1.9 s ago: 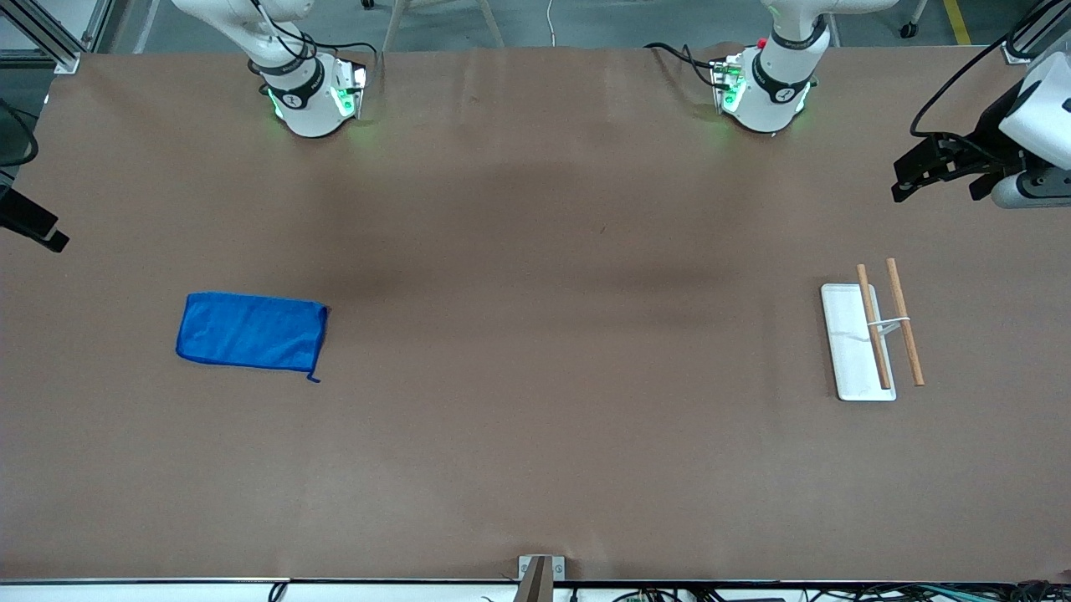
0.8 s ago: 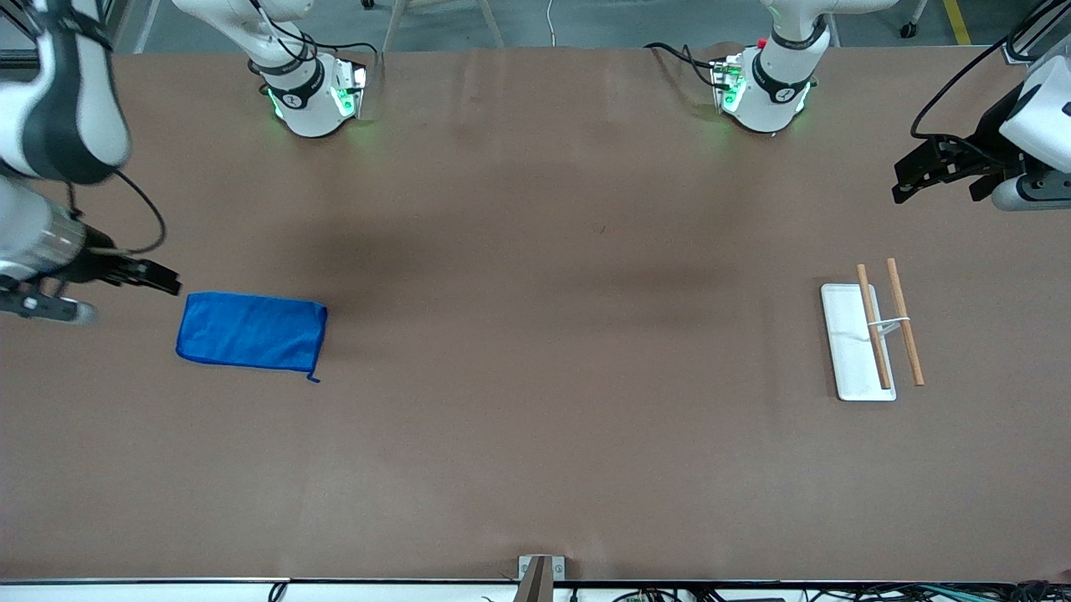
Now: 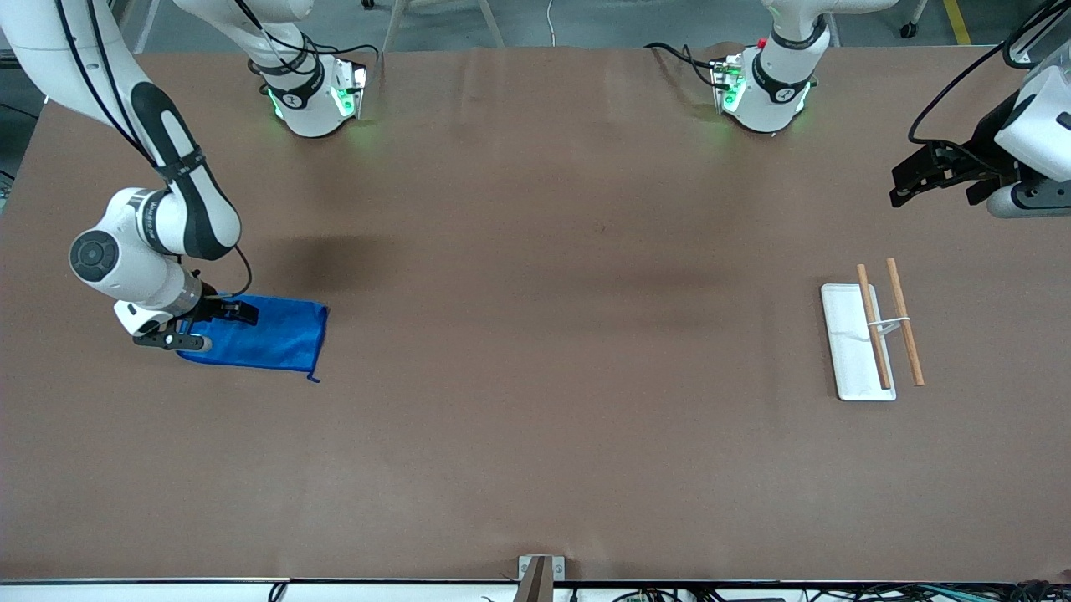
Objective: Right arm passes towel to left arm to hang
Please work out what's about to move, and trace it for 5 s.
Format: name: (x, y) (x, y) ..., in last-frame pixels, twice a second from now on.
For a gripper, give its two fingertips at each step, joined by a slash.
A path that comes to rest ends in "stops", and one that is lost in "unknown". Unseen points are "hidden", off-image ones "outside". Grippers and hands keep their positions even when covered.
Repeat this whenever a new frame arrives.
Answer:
blue towel: (251, 331) (251, 331) (251, 331) (263, 329) (276, 326) (289, 323) (407, 278) (544, 226) (647, 174) (684, 142) (691, 138)
robot's left gripper: (895, 201)/(965, 199) (895, 202)/(964, 200) (895, 203)/(964, 200) (894, 203)/(964, 201) (893, 205)/(963, 202) (892, 205)/(961, 203) (880, 212)/(946, 211) (814, 198)/(867, 214) (749, 179)/(785, 201) (725, 164)/(738, 193) (739, 154)/(726, 183)
robot's right gripper: (209, 317)/(250, 320) (212, 326)/(253, 329) (215, 328)/(255, 331) (220, 332)/(240, 334) (220, 330)/(221, 330) (255, 325)/(256, 325) (365, 288)/(366, 288) (526, 240)/(527, 239) (652, 154)/(653, 153) (689, 115)/(689, 114) (698, 106)/(699, 106)

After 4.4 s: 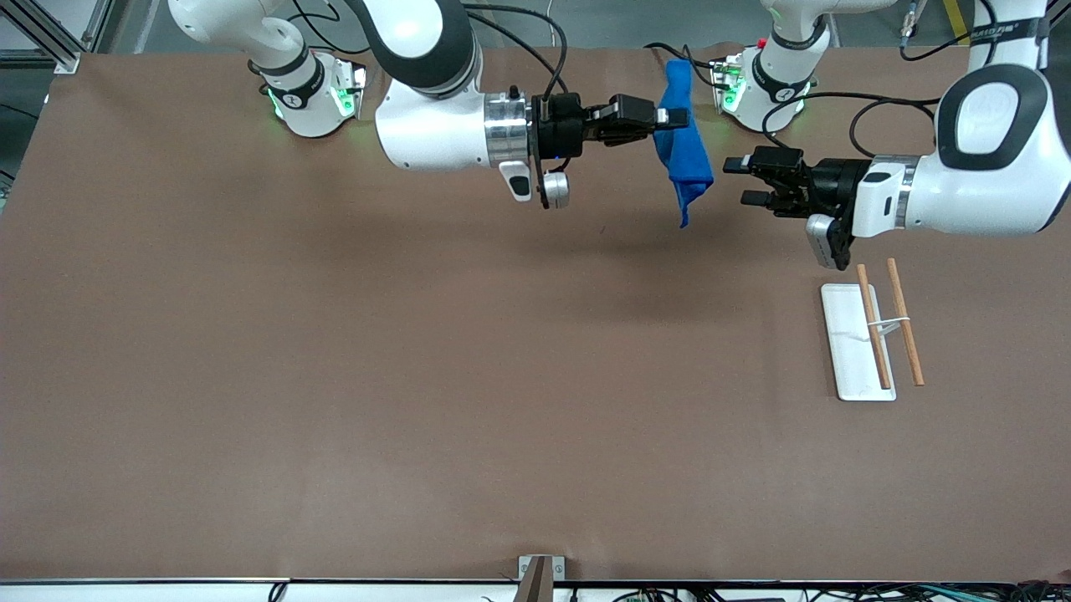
blue towel: (683, 142) (689, 139) (698, 135) (707, 131) (715, 127) (715, 126) (702, 141) (708, 201) (753, 254) (801, 284) (844, 298)
robot's left gripper: (725, 167)/(743, 195) (739, 155)/(729, 184) (736, 150)/(710, 180) (725, 143)/(694, 177) (715, 146)/(686, 177) (695, 159)/(693, 161) (695, 158)/(694, 160) (718, 173)/(717, 175) (783, 206)/(782, 207) (871, 256)/(871, 258) (959, 283)/(960, 284)
robot's right gripper: (686, 118)/(687, 117) (697, 109)/(697, 108) (706, 104)/(706, 104) (721, 102)/(721, 102) (724, 98)/(724, 98) (726, 95)/(726, 95) (714, 127)/(716, 126) (605, 247)/(623, 240) (436, 339)/(467, 341) (210, 344)/(256, 355) (76, 258)/(130, 275)

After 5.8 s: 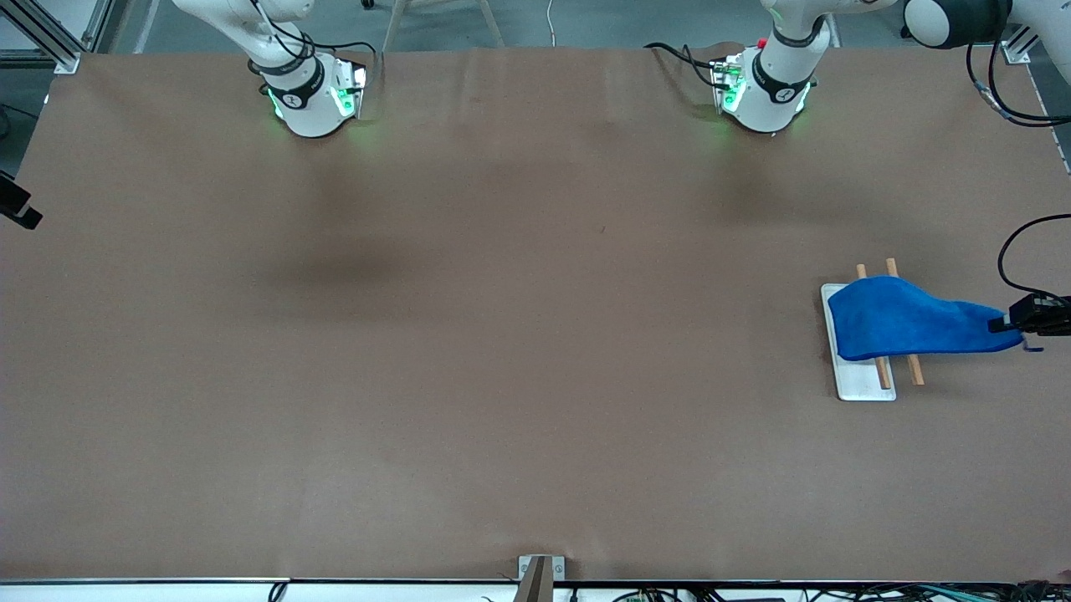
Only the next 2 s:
blue towel: (910, 319) (874, 319) stops
robot's left gripper: (991, 327)/(996, 330) (995, 336)/(1030, 346) (988, 323)/(1050, 331) (944, 251)/(1014, 263) (958, 198)/(1037, 209)
robot's right gripper: outside/(34, 222) outside/(39, 231) outside/(40, 234) outside/(51, 234) outside/(56, 234)

